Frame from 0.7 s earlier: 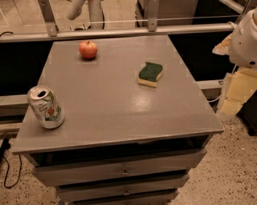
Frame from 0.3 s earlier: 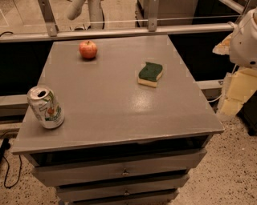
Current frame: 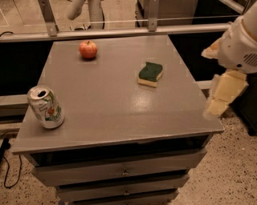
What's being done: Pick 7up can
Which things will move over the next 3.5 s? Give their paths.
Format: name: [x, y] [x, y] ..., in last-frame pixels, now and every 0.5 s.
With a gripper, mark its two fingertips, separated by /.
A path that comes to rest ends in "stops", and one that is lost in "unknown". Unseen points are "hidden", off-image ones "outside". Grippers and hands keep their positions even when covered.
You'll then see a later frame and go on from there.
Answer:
7up can: [46, 107] [46, 107] [46, 107] [46, 107] [46, 107] [46, 107] [46, 104] [56, 86]
robot gripper: [202, 54]/[208, 117] [152, 65]/[155, 120] [115, 70]/[113, 124] [84, 73]/[76, 130] [53, 76]/[39, 135] [49, 78]/[33, 130] [45, 86]/[35, 112] [58, 69]/[47, 93]

